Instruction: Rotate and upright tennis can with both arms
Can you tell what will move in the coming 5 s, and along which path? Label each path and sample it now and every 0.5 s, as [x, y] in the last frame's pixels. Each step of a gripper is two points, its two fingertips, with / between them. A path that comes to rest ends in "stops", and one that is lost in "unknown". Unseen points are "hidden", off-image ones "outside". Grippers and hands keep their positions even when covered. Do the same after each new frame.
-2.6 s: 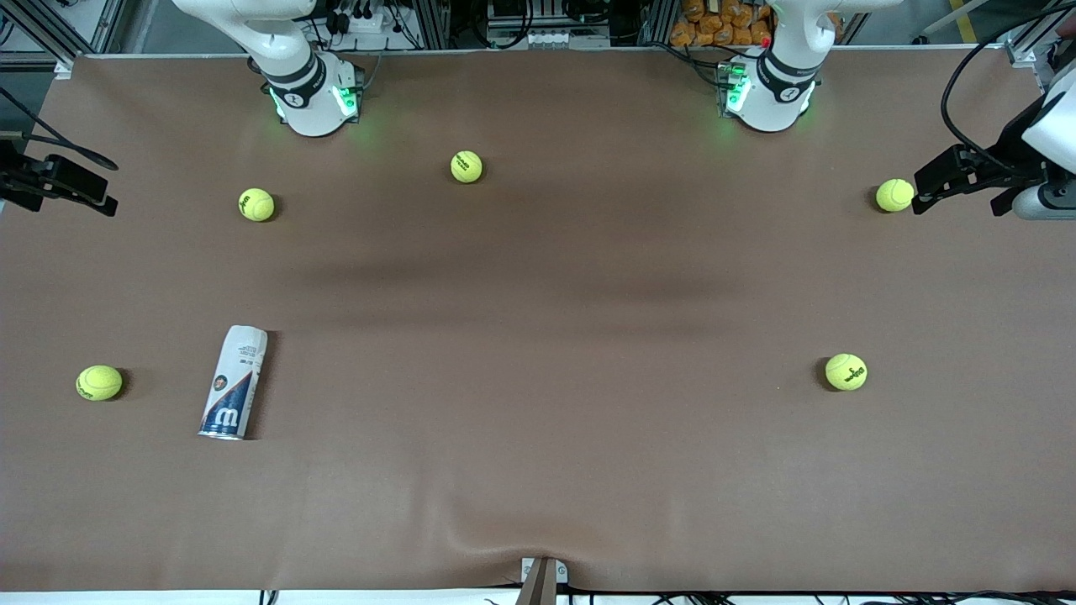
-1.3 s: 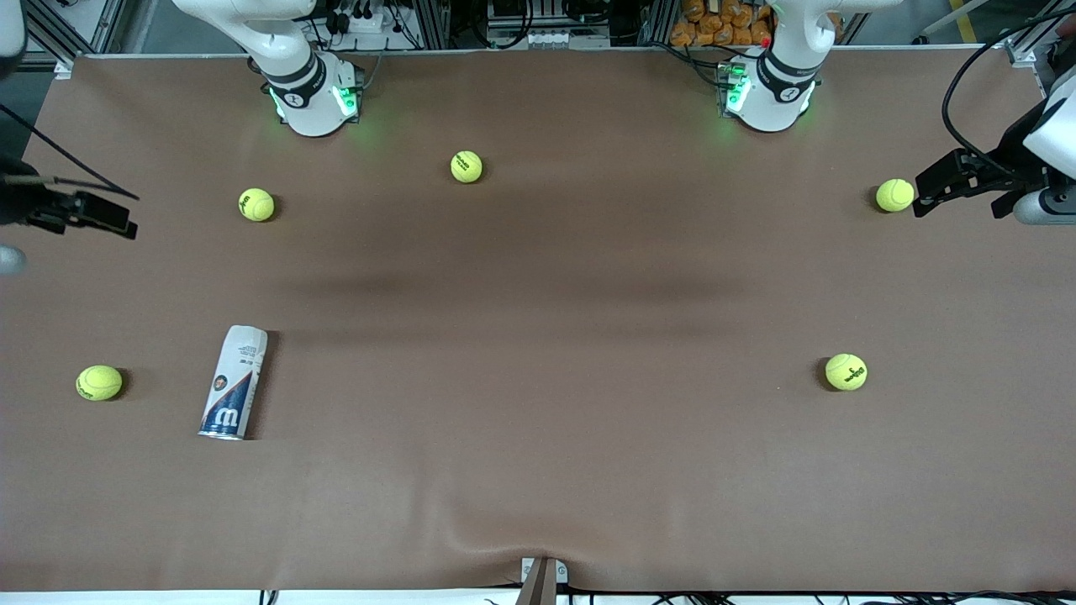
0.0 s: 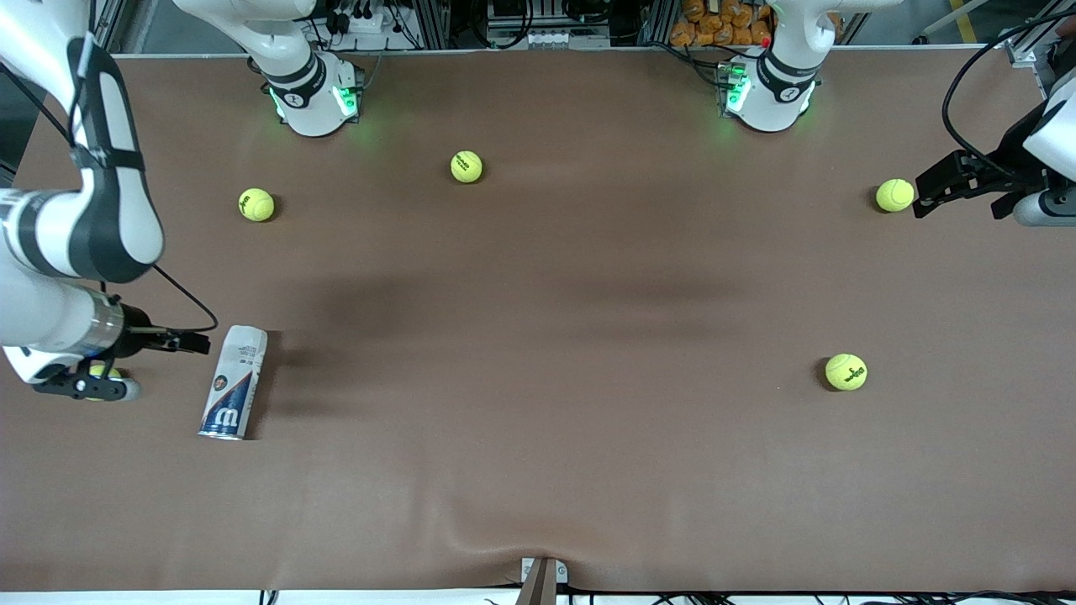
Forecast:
white and blue tennis ball can: [234, 383] [234, 383] [235, 383] [236, 384] [237, 386] [261, 392] [340, 382] [459, 333] [488, 332] stops
robot's right gripper: [152, 343]/[204, 348] [190, 368]/[237, 373] [216, 366]/[260, 370] [219, 365]/[262, 367] [226, 373]/[257, 375] [232, 390]/[264, 382] [317, 399]/[336, 369] [464, 351]/[463, 316] [482, 353]/[477, 320] [488, 356]/[485, 324] [492, 366]/[489, 324]

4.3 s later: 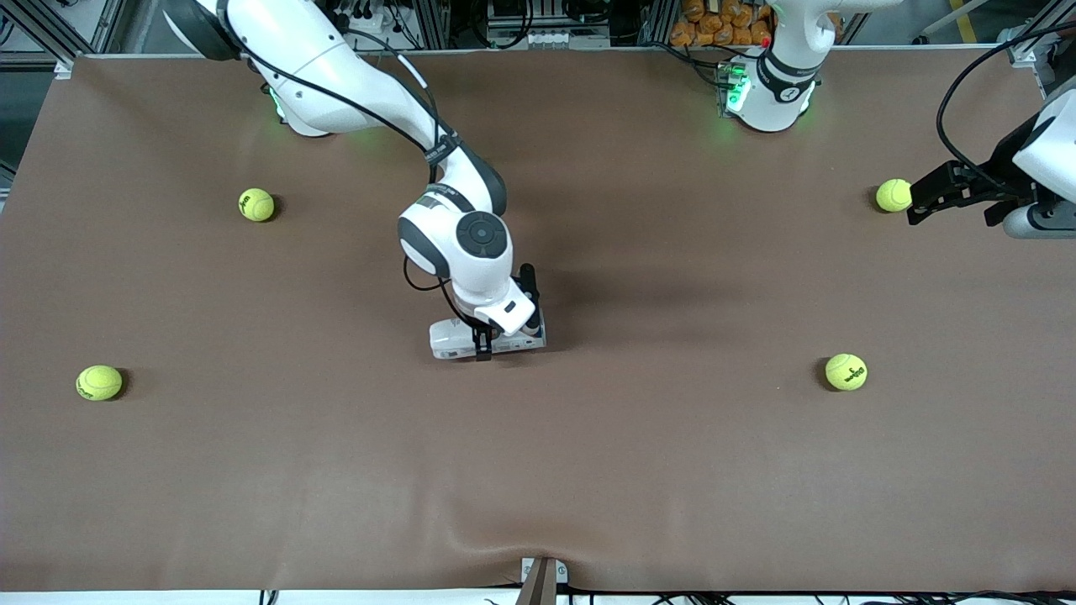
white and blue tennis ball can: [488, 334] [494, 337] [495, 333] [496, 325] [493, 306] [493, 308] [494, 316] stops
robot's left gripper: [913, 219]/[984, 219] [912, 220]/[983, 220] [913, 221]/[983, 221] [859, 241]/[909, 245] [802, 271]/[839, 275] [737, 283]/[769, 286] [719, 289]/[743, 294] [669, 323]/[685, 326] [617, 340]/[629, 341] [586, 328]/[601, 333] [571, 320]/[584, 326]
robot's right gripper: [482, 354]/[479, 322] [489, 362]/[486, 321] [494, 355]/[493, 312] [443, 351]/[457, 303] [247, 383]/[294, 337] [117, 304]/[187, 275] [48, 230]/[121, 227] [60, 215]/[125, 218] [57, 206]/[122, 210] [49, 206]/[116, 211] [37, 204]/[104, 209]

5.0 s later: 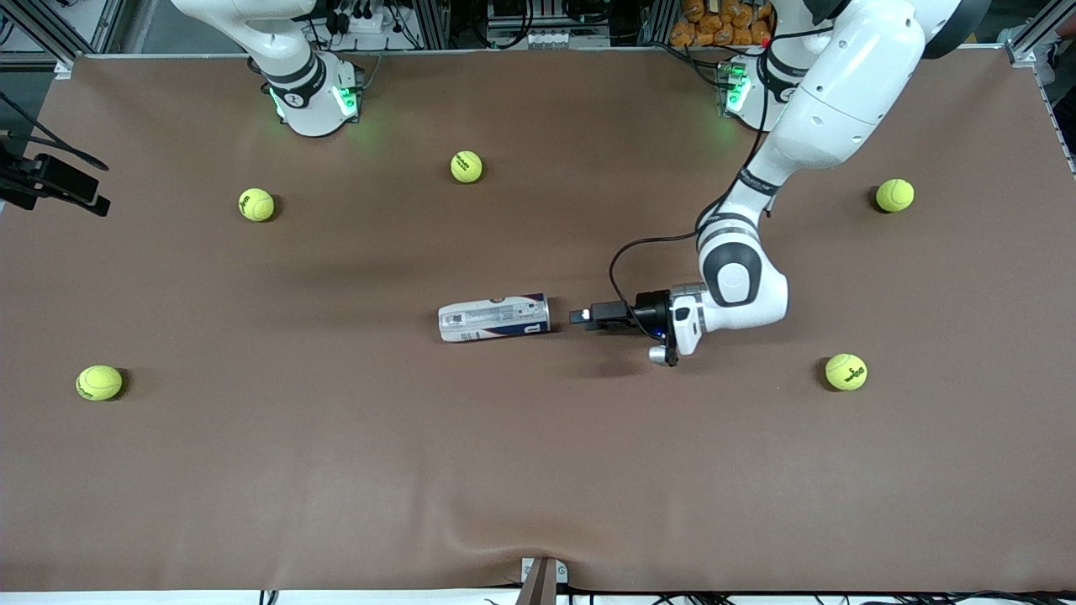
white and blue tennis ball can: [494, 318] [494, 318] [494, 318] [494, 318] [494, 320] [491, 323] [519, 321] [549, 316] [573, 310] [561, 282] [557, 266]
robot's left gripper: [570, 319]/[584, 325] [554, 311]/[566, 316] [535, 306]/[548, 312] [528, 312]/[535, 315] [532, 316]/[532, 316] [534, 323]/[534, 323] [553, 323]/[554, 323] [562, 315]/[564, 314] [572, 307]/[575, 307] [555, 279]/[557, 279] [544, 258]/[547, 257]

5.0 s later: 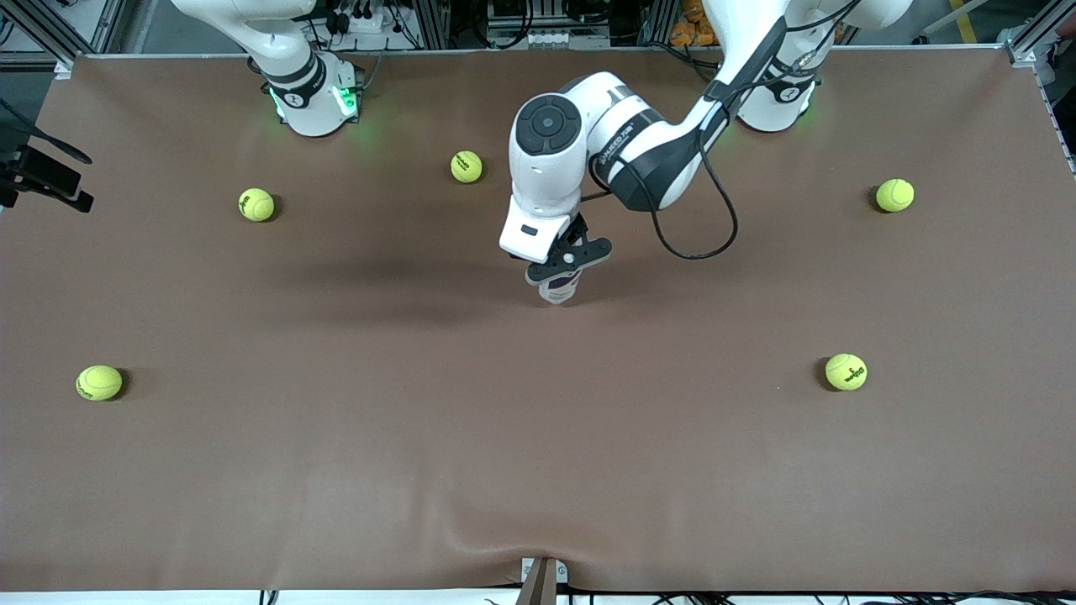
robot's left gripper: [544, 258]/[547, 257] [541, 266]/[544, 265] [540, 267]/[543, 266] [535, 270]/[541, 267] [519, 275]/[551, 262] [510, 275]/[559, 255] [548, 308]/[599, 286] [621, 349]/[675, 332] [747, 366]/[805, 351] [862, 313]/[930, 302] [913, 235]/[985, 227]

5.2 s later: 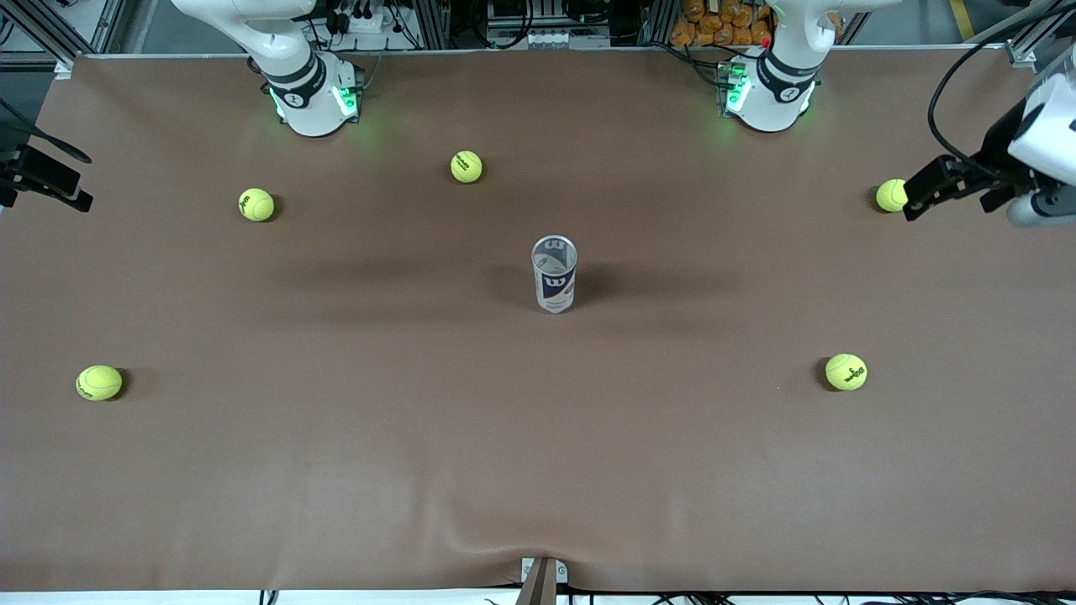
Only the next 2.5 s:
robot's left gripper: [909, 218]/[981, 209] [960, 225]/[1033, 220] [975, 225]/[1051, 221] [967, 227]/[1042, 223] [958, 228]/[1033, 225] [958, 228]/[1032, 225]

